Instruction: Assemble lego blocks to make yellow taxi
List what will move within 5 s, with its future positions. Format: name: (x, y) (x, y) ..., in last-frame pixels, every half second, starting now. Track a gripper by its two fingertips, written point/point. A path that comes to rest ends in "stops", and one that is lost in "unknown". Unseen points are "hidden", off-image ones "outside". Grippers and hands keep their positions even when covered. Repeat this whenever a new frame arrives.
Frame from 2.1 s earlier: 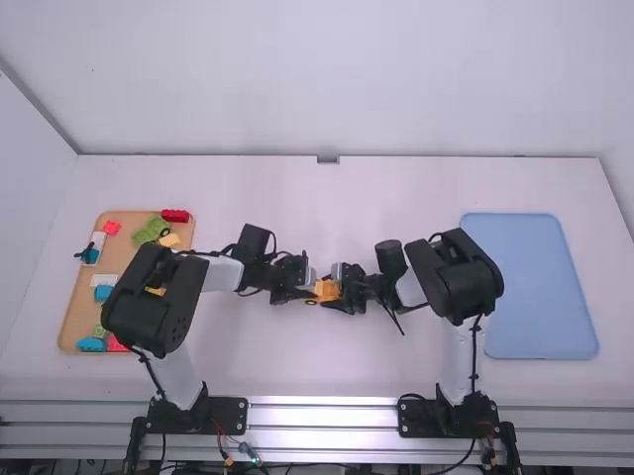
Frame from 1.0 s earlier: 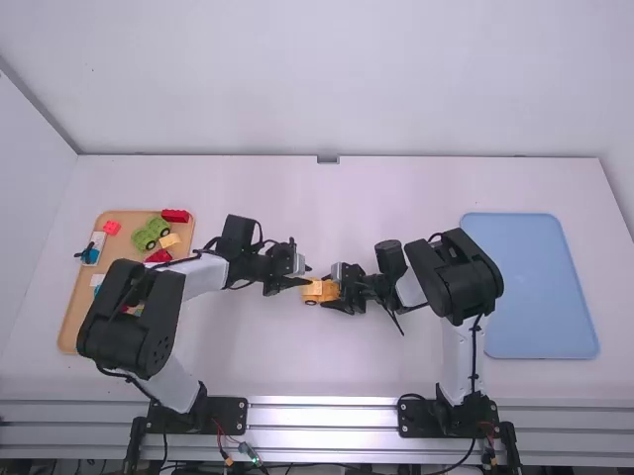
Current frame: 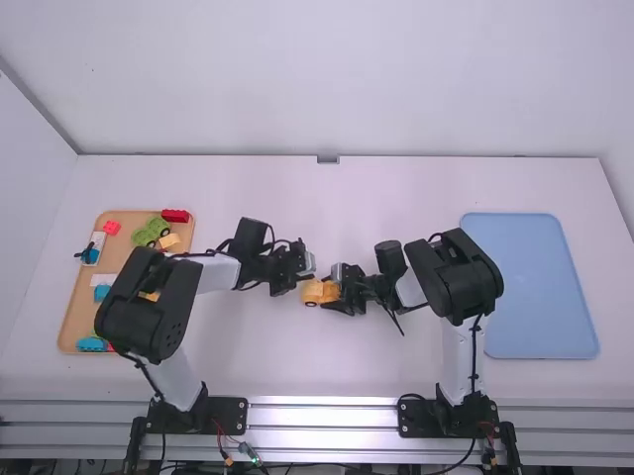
robot's left gripper: (312, 275)/(312, 275) (315, 285)/(315, 285) (316, 287)/(316, 287) (314, 292)/(314, 292) (315, 290)/(315, 290) (294, 221)/(302, 257) (243, 204)/(269, 229) (160, 218)/(201, 213) (134, 222)/(172, 227) (161, 234)/(176, 249) (165, 227)/(176, 243)
robot's right gripper: (321, 304)/(322, 282) (320, 305)/(321, 283) (320, 305)/(320, 283) (320, 305)/(320, 283) (320, 304)/(321, 282) (319, 305)/(320, 283) (325, 310)/(330, 275) (345, 291)/(357, 254) (349, 285)/(362, 248) stops

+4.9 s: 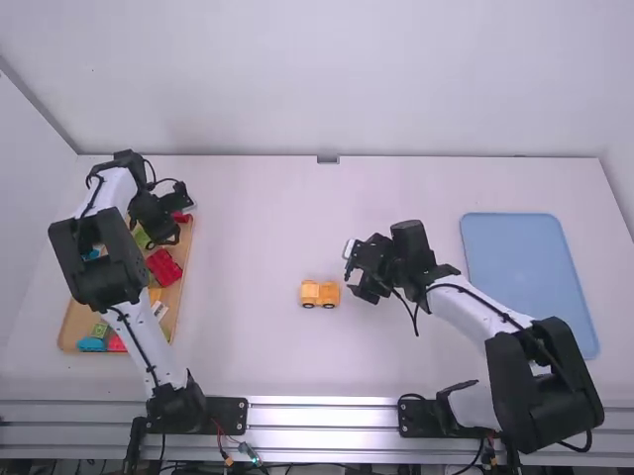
yellow curved block: (169, 240) (169, 240) (170, 240) (171, 239) (171, 237) (229, 235) (287, 232) (340, 240) (371, 281) (371, 288) (369, 289)
robot's left gripper: (165, 226)/(175, 242) (167, 231)/(177, 246) (155, 238)/(166, 252) (164, 241)/(173, 254) (167, 242)/(172, 249) (177, 219)/(183, 225) (263, 207)/(266, 216) (340, 229)/(341, 239) (368, 279)/(368, 290) (364, 282)/(364, 292) (363, 284)/(363, 294)
robot's right gripper: (349, 284)/(362, 246) (349, 284)/(362, 246) (349, 284)/(362, 246) (348, 284)/(360, 246) (347, 284)/(360, 246) (346, 278)/(360, 241) (367, 264)/(394, 229) (419, 272)/(470, 253) (436, 275)/(490, 264) (426, 276)/(477, 261) (426, 276)/(477, 260)

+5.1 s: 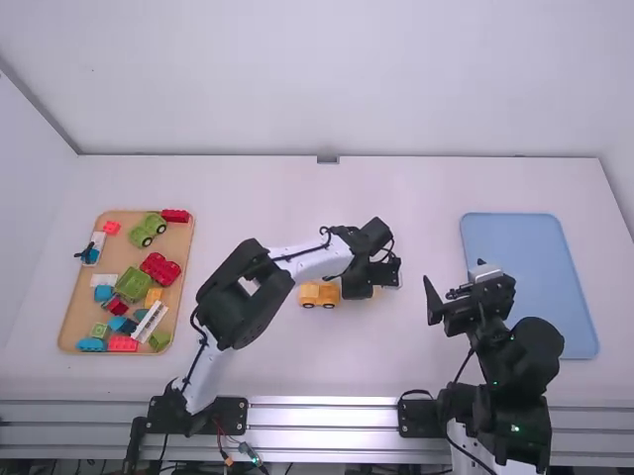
yellow curved block: (369, 289) (366, 288) (366, 288) (366, 288) (366, 288) (366, 288) (366, 288) (365, 287) (356, 285) (342, 284) (333, 287)
robot's left gripper: (363, 284)/(363, 294) (361, 273)/(363, 307) (360, 252)/(360, 290) (308, 233)/(313, 271) (296, 254)/(301, 291) (301, 267)/(304, 307) (301, 267)/(304, 307) (302, 267)/(305, 307) (305, 268)/(308, 306) (322, 277)/(322, 310) (322, 283)/(321, 305)
robot's right gripper: (426, 276)/(477, 261) (426, 276)/(477, 261) (425, 270)/(477, 250) (383, 267)/(408, 232) (363, 301)/(371, 263) (365, 302)/(369, 269) (363, 296)/(364, 274) (364, 293)/(364, 282) (360, 294)/(360, 284) (339, 288)/(338, 277) (333, 294)/(332, 284)

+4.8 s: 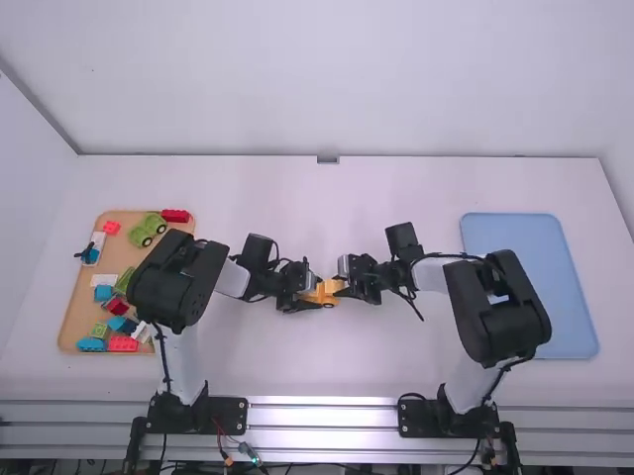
robot's left gripper: (322, 282)/(321, 305) (322, 283)/(321, 305) (325, 281)/(325, 303) (326, 280)/(326, 302) (332, 285)/(331, 307) (332, 284)/(331, 306) (332, 284)/(331, 306) (328, 279)/(328, 301) (324, 271)/(326, 307) (271, 250)/(285, 283) (157, 263)/(200, 260)
robot's right gripper: (334, 292)/(333, 281) (330, 295)/(330, 285) (330, 293)/(330, 283) (331, 291)/(331, 281) (331, 299)/(331, 273) (338, 285)/(338, 285) (338, 290)/(338, 290) (336, 286)/(336, 281) (350, 281)/(361, 245) (351, 277)/(363, 240) (348, 259)/(363, 224)

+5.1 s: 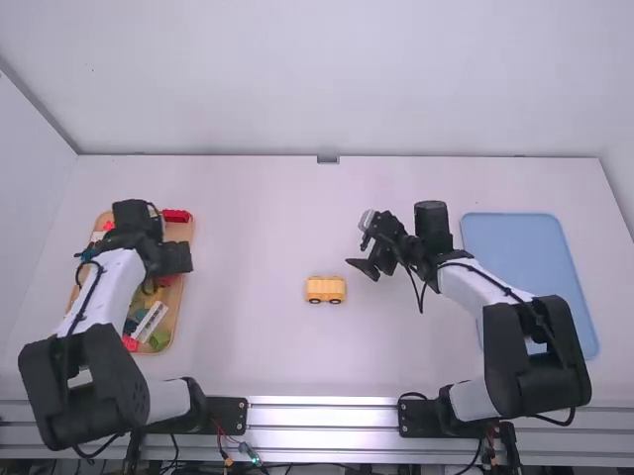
orange-yellow rectangular brick: (153, 298) (153, 298) (153, 299) (153, 302) (153, 305) (152, 308) (152, 309) (152, 310) (177, 302) (219, 288) (261, 274)
robot's left gripper: (143, 269)/(185, 261) (134, 292)/(154, 284) (143, 299)/(161, 292) (138, 303)/(157, 296) (136, 301)/(157, 294) (142, 304)/(164, 298) (143, 313)/(162, 308) (145, 314)/(164, 309) (149, 312)/(158, 310) (178, 282)/(186, 282) (253, 270)/(257, 277)

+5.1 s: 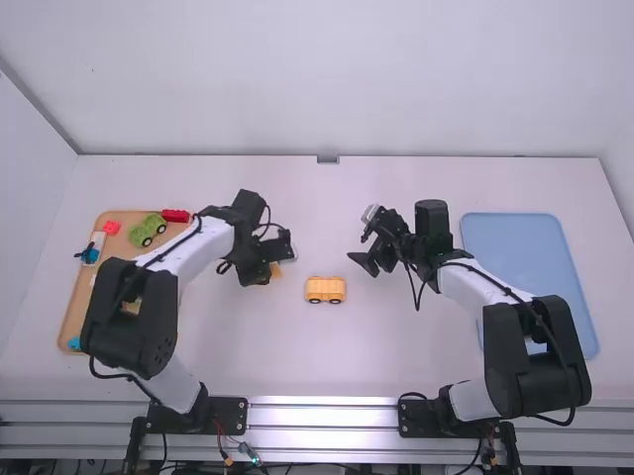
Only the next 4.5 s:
orange-yellow rectangular brick: (269, 271) (274, 281) (275, 289) stops
robot's left gripper: (262, 271)/(264, 280) (268, 276)/(269, 285) (272, 280)/(272, 290) (272, 274)/(269, 310) (275, 267)/(270, 303) (263, 261)/(268, 297) (270, 274)/(271, 307) (272, 280)/(271, 303) stops

